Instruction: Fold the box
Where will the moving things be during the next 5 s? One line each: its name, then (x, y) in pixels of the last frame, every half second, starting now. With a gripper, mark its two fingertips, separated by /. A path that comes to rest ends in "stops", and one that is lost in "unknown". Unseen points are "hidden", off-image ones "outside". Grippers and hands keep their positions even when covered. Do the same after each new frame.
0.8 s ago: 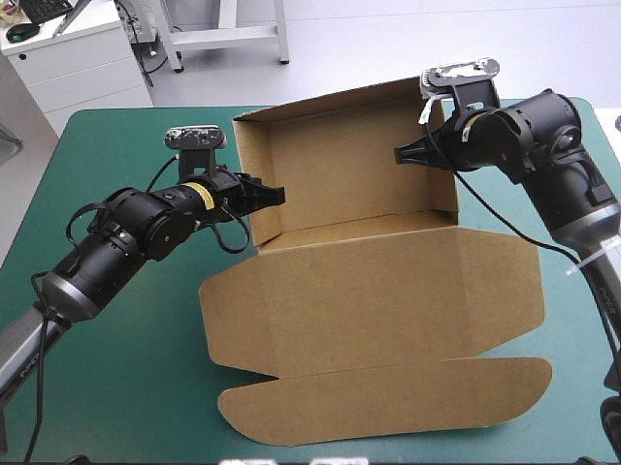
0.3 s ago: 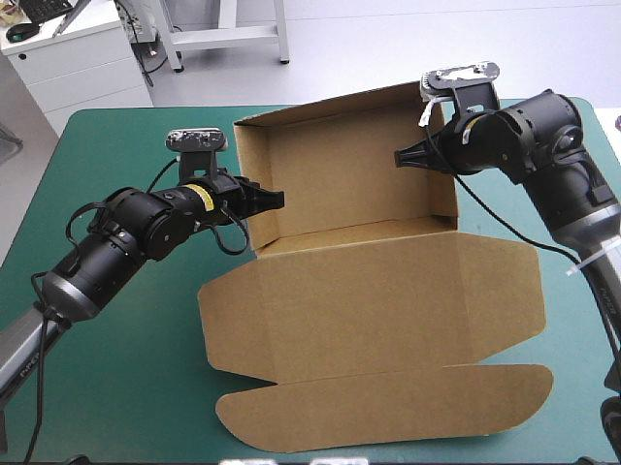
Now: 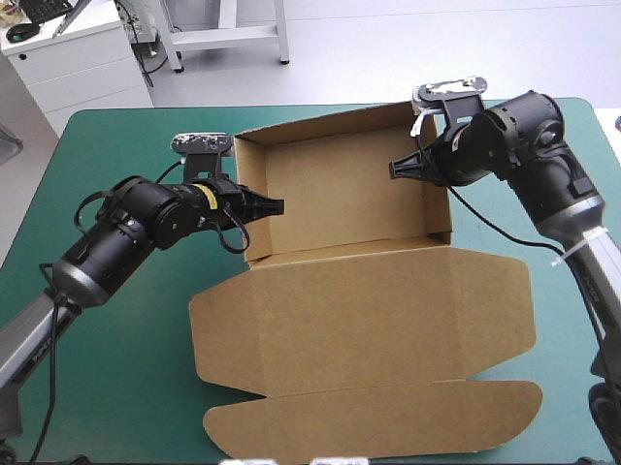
brown cardboard box: (359, 288) (347, 300) (343, 301) (339, 302) (337, 303) (337, 303) (337, 303) (337, 303) (337, 303) (353, 286) (396, 256)
left gripper: (255, 200)/(261, 201) (258, 195)/(264, 196) (253, 192)/(272, 196) (248, 189)/(279, 196) (243, 174)/(284, 185) (220, 128)/(254, 148) (158, 141)/(180, 181) (145, 243)/(165, 290) (134, 336)/(151, 390) stops
right gripper: (428, 169)/(434, 167) (418, 187)/(424, 186) (407, 194)/(426, 192) (395, 201)/(428, 197) (391, 198)/(434, 192) (408, 182)/(451, 173) (415, 211)/(456, 202) (401, 216)/(443, 207) (390, 221)/(430, 213) (411, 201)/(437, 195) (442, 160)/(449, 159)

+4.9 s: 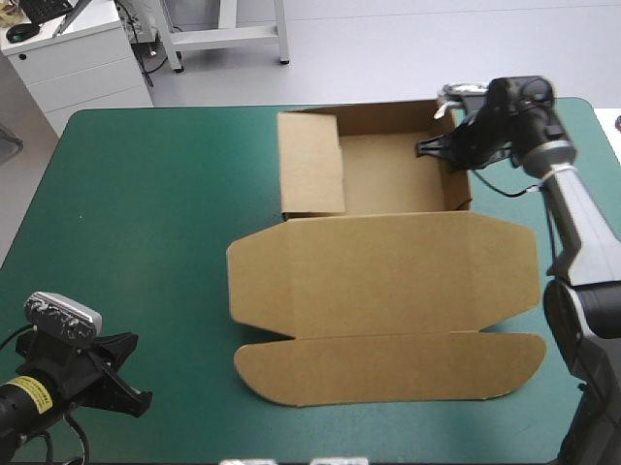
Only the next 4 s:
brown cardboard box: (382, 257) (498, 254) (565, 256) (562, 263) stops
left gripper: (137, 335)/(151, 393) (134, 338)/(150, 397) (133, 340)/(148, 399) (132, 339)/(148, 399) (128, 338)/(145, 401) (130, 343)/(144, 417) (132, 350)/(144, 432) (134, 359)/(145, 444) (133, 361)/(145, 449)
right gripper: (442, 160)/(449, 159) outside outside outside outside outside (479, 329)/(502, 272) (489, 386)/(517, 321) (501, 405)/(534, 335)

